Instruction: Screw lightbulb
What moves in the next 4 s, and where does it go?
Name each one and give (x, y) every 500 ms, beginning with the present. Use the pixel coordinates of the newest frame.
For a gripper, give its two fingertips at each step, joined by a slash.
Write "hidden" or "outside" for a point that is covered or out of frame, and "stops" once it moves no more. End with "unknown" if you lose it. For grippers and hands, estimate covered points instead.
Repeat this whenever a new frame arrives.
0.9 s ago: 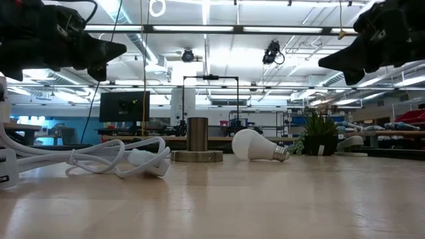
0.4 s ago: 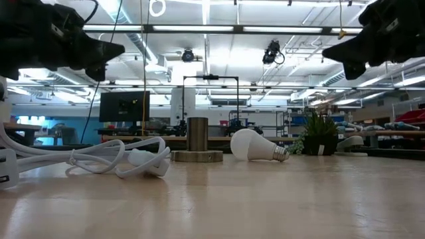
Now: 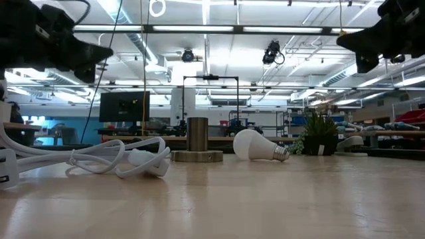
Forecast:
robot's left gripper: (112, 50)/(112, 50) (114, 57)/(114, 57) (115, 62)/(115, 62) (117, 73)/(117, 73) (118, 74)/(118, 74) (119, 62)/(119, 62) stops
robot's right gripper: (335, 44)/(335, 44) (330, 64)/(330, 64) (329, 64)/(329, 64) (325, 76)/(325, 76) stops

